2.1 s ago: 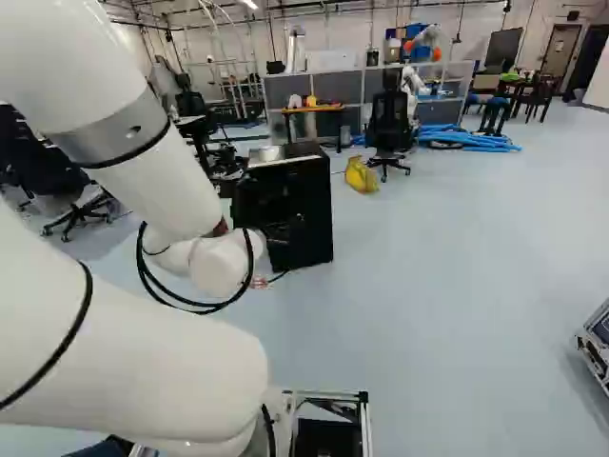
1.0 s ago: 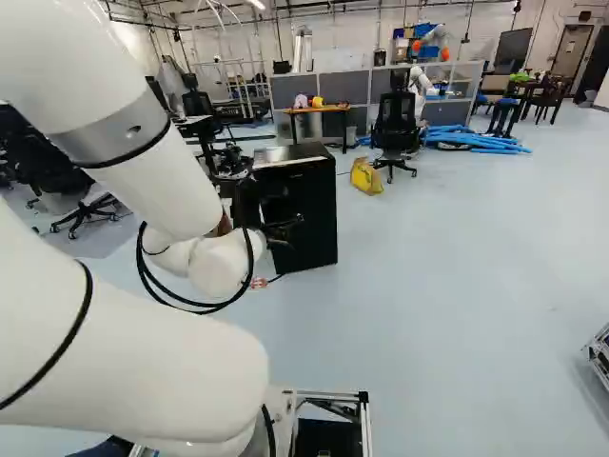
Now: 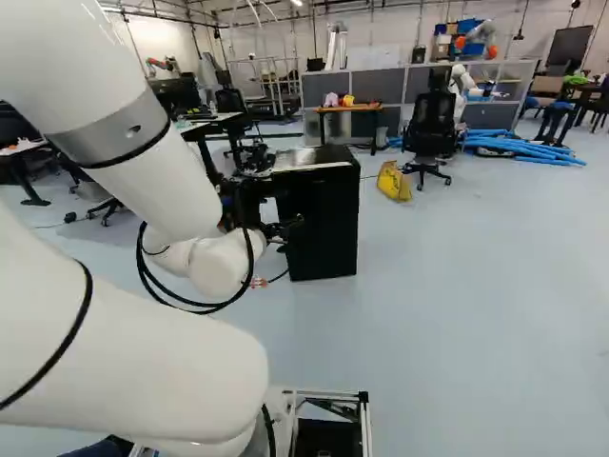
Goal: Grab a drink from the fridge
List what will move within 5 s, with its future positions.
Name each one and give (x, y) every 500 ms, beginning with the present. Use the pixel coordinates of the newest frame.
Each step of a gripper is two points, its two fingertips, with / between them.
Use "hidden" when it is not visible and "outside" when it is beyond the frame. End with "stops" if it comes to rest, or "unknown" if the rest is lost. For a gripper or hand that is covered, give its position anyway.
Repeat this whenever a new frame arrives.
black mini fridge door: (319, 222) (326, 228) (334, 234) (329, 241) (327, 248) (326, 254) stops
black gripper with orange fingertips: (302, 218)/(264, 211) (302, 218)/(264, 211) (302, 218)/(264, 211) (302, 218)/(264, 211) (302, 218)/(264, 211) (302, 218)/(264, 211) (301, 218)/(263, 211) (297, 217)/(259, 210) (291, 217)/(253, 209) (285, 216)/(247, 208) (280, 215)/(242, 208)

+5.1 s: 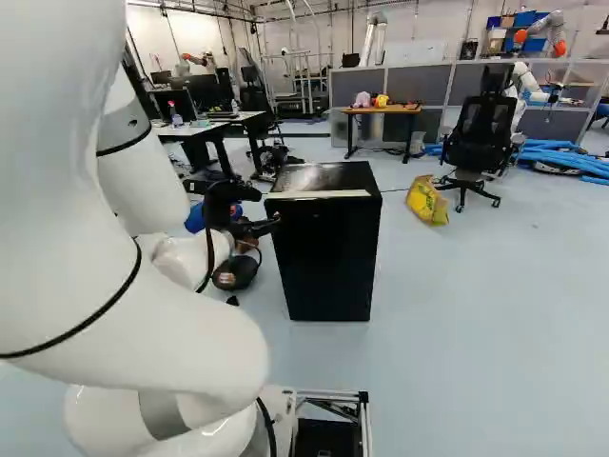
black gripper with orange fingertips: (279, 215)/(241, 208) (275, 214)/(237, 207) (272, 213)/(235, 207) (273, 213)/(237, 206) (275, 212)/(239, 205) (278, 213)/(245, 204) (283, 214)/(252, 203) (286, 216)/(256, 203) (287, 217)/(258, 203) stops

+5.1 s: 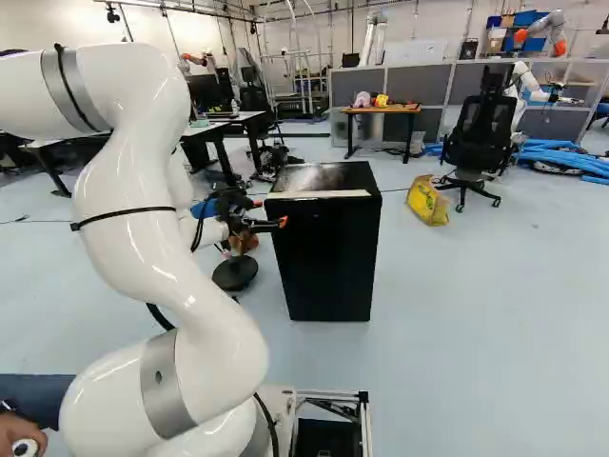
black mini fridge door: (326, 257) (326, 257) (326, 257) (326, 258) (325, 264) (325, 269) (325, 271) (326, 273) (329, 278) (335, 284) (339, 288)
black gripper with orange fingertips: (287, 219)/(263, 203) (289, 219)/(265, 202) (291, 221)/(268, 202) (293, 223)/(270, 203) (292, 230)/(269, 209) (289, 238)/(269, 216) (291, 247)/(272, 221) (292, 257)/(276, 227) (294, 272)/(282, 236) (294, 286)/(290, 247) (300, 295)/(305, 251)

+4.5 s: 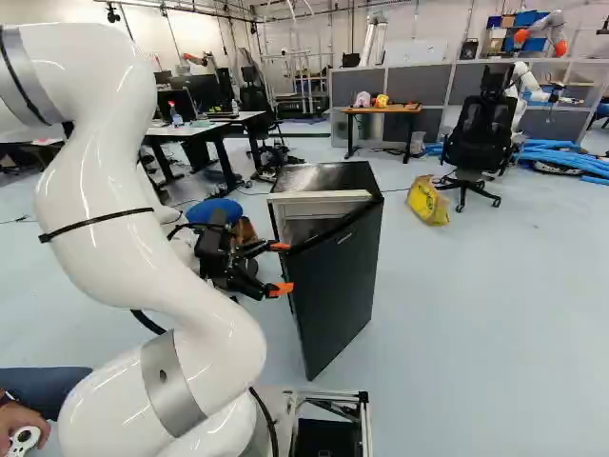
black mini fridge door: (335, 284) (339, 288) (347, 290) (355, 293) (367, 298) (381, 302) (397, 302) (408, 302) stops
black gripper with orange fingertips: (294, 286)/(290, 247) (300, 295)/(305, 251) (306, 302)/(324, 258) (314, 306)/(344, 263) (330, 296)/(365, 259) (347, 287)/(387, 254) (357, 283)/(398, 251) (366, 280)/(405, 247) (372, 275)/(398, 236) (377, 265)/(386, 223) (382, 254)/(374, 214)

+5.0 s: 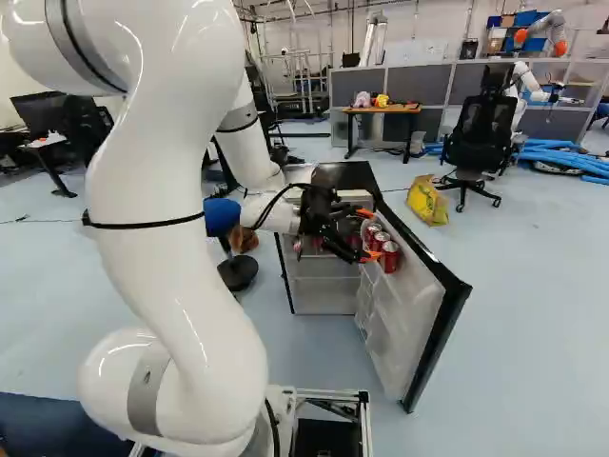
black gripper with orange fingertips: (382, 254)/(374, 214) (380, 247)/(363, 209) (371, 244)/(344, 213) (360, 244)/(325, 220) (343, 247)/(306, 230) (328, 248)/(290, 236) (319, 252)/(281, 242) (317, 258)/(280, 248) (318, 259)/(281, 250) (319, 257)/(284, 250) (321, 258)/(287, 251)

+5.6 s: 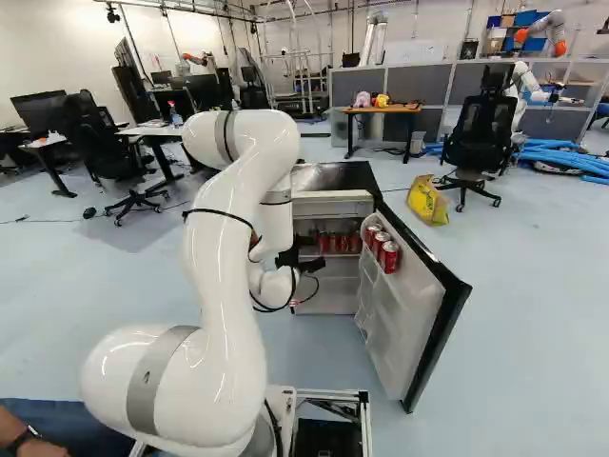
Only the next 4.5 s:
black gripper with orange fingertips: (324, 260)/(290, 252) (328, 261)/(297, 253) (330, 262)/(300, 254) (331, 258)/(302, 250) (333, 254)/(304, 247) (333, 251)/(305, 245) (332, 249)/(308, 244) (329, 246)/(314, 244) stops

